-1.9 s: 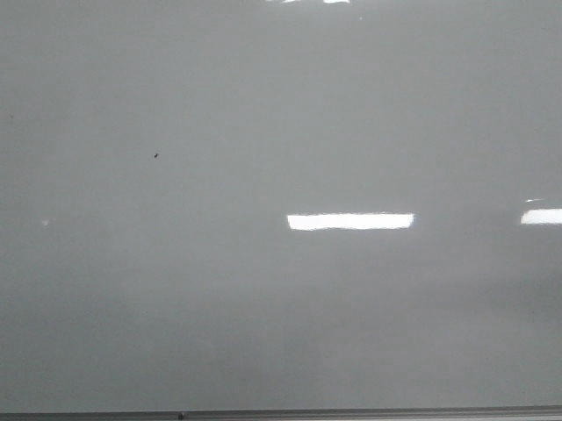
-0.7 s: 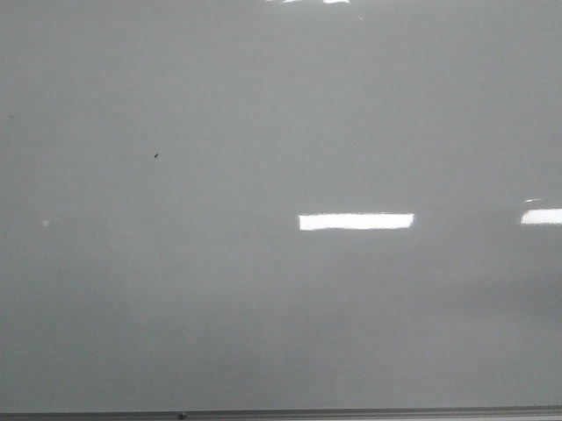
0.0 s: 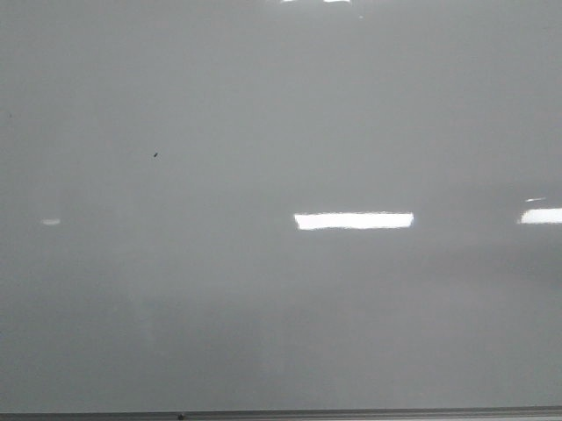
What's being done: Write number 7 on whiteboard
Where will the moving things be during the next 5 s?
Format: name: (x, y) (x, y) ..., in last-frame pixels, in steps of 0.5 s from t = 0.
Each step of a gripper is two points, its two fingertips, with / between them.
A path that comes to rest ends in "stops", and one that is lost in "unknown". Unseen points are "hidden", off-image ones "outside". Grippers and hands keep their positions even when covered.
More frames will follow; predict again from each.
left gripper: outside outside outside outside outside outside outside outside outside (25, 60)/(4, 39) (33, 72)/(6, 47)

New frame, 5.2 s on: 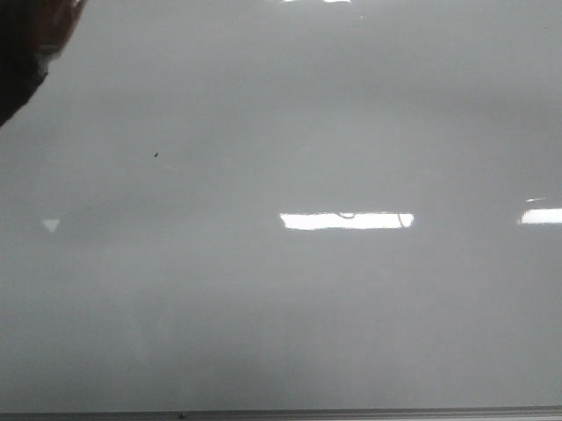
white marker with taped red piece: (21, 14) (26, 16) (78, 31) (391, 2) (342, 2) (328, 13) (335, 30) (342, 53) (337, 182) (261, 115) (123, 39)
left gripper: (37, 77)/(7, 51) (33, 68)/(5, 35) outside outside outside outside outside outside outside outside (42, 33)/(18, 9)
right gripper: outside outside outside outside outside outside outside (363, 49)/(350, 30) (356, 183)/(339, 163) (301, 115)/(269, 80) outside

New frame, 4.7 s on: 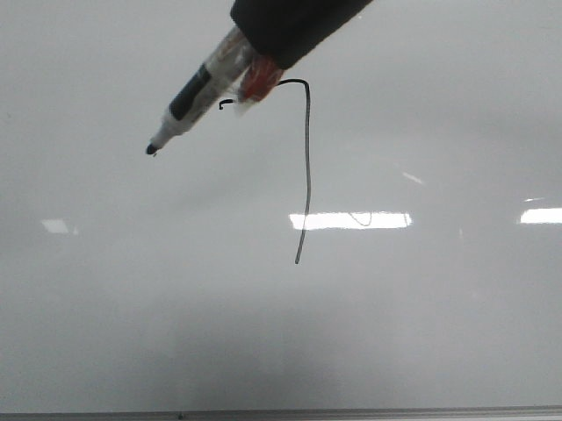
white marker with taped red piece: (226, 64) (78, 29) (50, 17) (44, 18) (49, 28) hidden hidden hidden hidden hidden hidden
left gripper: outside (42, 33)/(18, 9) (48, 62)/(15, 33) (44, 85)/(10, 57) (32, 105)/(4, 80) outside outside outside outside outside outside

